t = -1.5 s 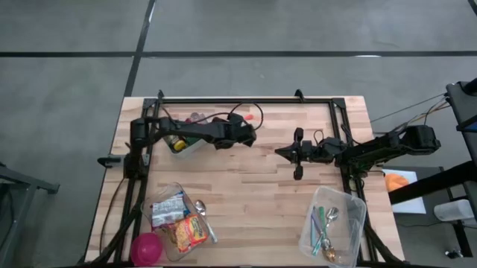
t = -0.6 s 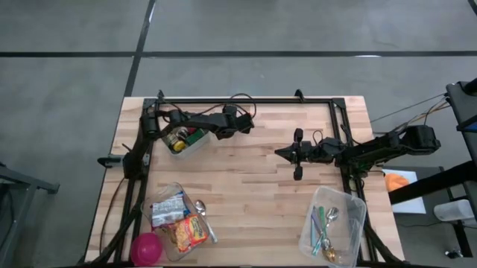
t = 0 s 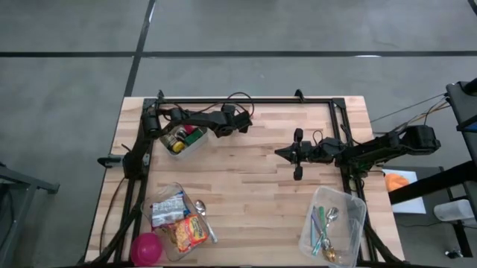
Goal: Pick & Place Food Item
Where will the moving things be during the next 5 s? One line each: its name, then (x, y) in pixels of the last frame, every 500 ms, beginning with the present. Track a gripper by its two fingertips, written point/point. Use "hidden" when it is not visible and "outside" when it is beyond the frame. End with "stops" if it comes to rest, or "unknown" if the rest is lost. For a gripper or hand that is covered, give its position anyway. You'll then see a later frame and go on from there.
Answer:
orange-handled spoon: hidden hidden hidden (249, 146) (257, 155) (258, 156) (259, 156) (263, 156) (266, 162) stops
robot's left gripper: (226, 118)/(231, 119) (230, 124)/(234, 125) (239, 141)/(243, 142) (248, 158)/(251, 160) (263, 169)/(265, 173) (262, 169)/(263, 173) (253, 160)/(256, 164) (261, 166)/(263, 170) (264, 173)/(265, 177) (254, 153)/(256, 157) (220, 135)/(222, 140)

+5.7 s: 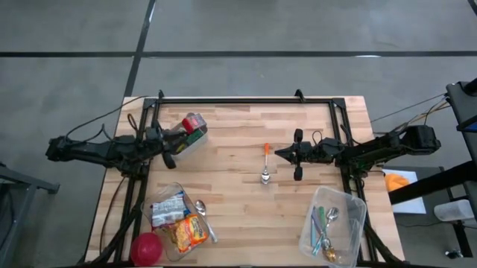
robot's left gripper: (185, 132)/(187, 137) (187, 137)/(189, 141) (190, 145)/(192, 149) stops
robot's right gripper: (275, 152)/(275, 152) (275, 152)/(275, 152) (275, 152)/(275, 152) (275, 152)/(275, 152) (275, 152)/(275, 152) (275, 152)/(275, 152) (275, 152)/(275, 152) (268, 155)/(268, 155) (260, 157)/(260, 157) (262, 171)/(262, 171) (264, 181)/(266, 176)

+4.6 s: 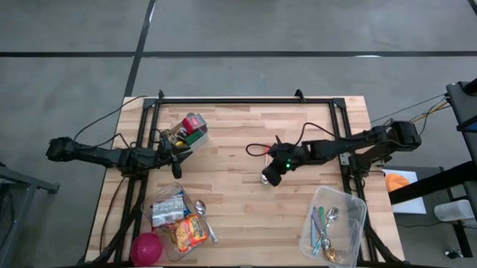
orange-handled spoon: (266, 164) (266, 164) (266, 164) (266, 164) (266, 164) (266, 163) (267, 162) (267, 162) (275, 163) (284, 167) hidden
robot's right gripper: (262, 173)/(262, 172) (264, 182)/(267, 175) (265, 184)/(266, 176) (263, 186)/(264, 177) (265, 186)/(266, 178) (264, 185)/(265, 176) (264, 180)/(264, 179) (263, 176)/(263, 176) (265, 168)/(265, 168) (286, 178)/(286, 178) (311, 210)/(311, 210)

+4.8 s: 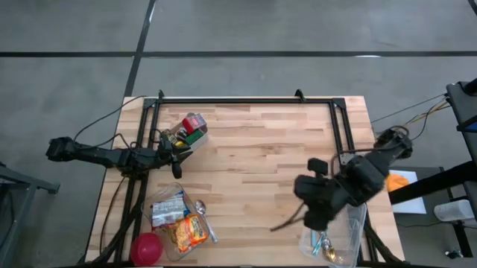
robot's right gripper: (297, 195)/(297, 195) (322, 218)/(322, 218) (327, 224)/(327, 224) (320, 234)/(320, 234) (319, 234)/(320, 231) (317, 236)/(319, 228) (310, 234)/(311, 224) (295, 213)/(296, 203) (283, 198)/(281, 189) (265, 181)/(264, 173) (266, 166)/(265, 158)

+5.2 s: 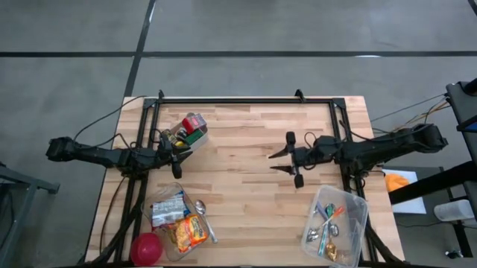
robot's left gripper: (191, 148)/(193, 152) (191, 148)/(193, 152) (191, 148)/(193, 152) (191, 148)/(193, 150) (192, 143)/(194, 147) (200, 163)/(205, 164) (204, 186)/(210, 186) (205, 192)/(216, 195) (196, 201)/(205, 208) stops

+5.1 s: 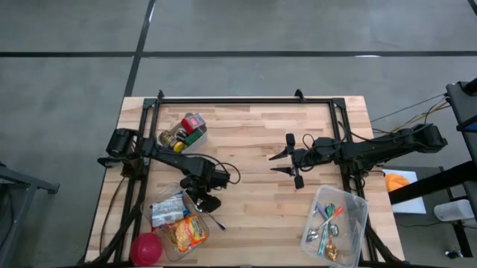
silver spoon: (209, 214) (208, 219) (208, 219) (208, 219) (209, 220) (210, 223) (210, 227) (227, 219) (244, 211) (261, 203) (277, 196)
robot's left gripper: (196, 203)/(203, 210) (197, 202)/(205, 209) (196, 201)/(203, 208) (196, 198)/(203, 205) (196, 202)/(203, 209) (199, 206)/(202, 209) (204, 206)/(204, 206) (219, 196)/(219, 196) (237, 185)/(237, 185) (257, 180)/(257, 180) (270, 175)/(270, 175)

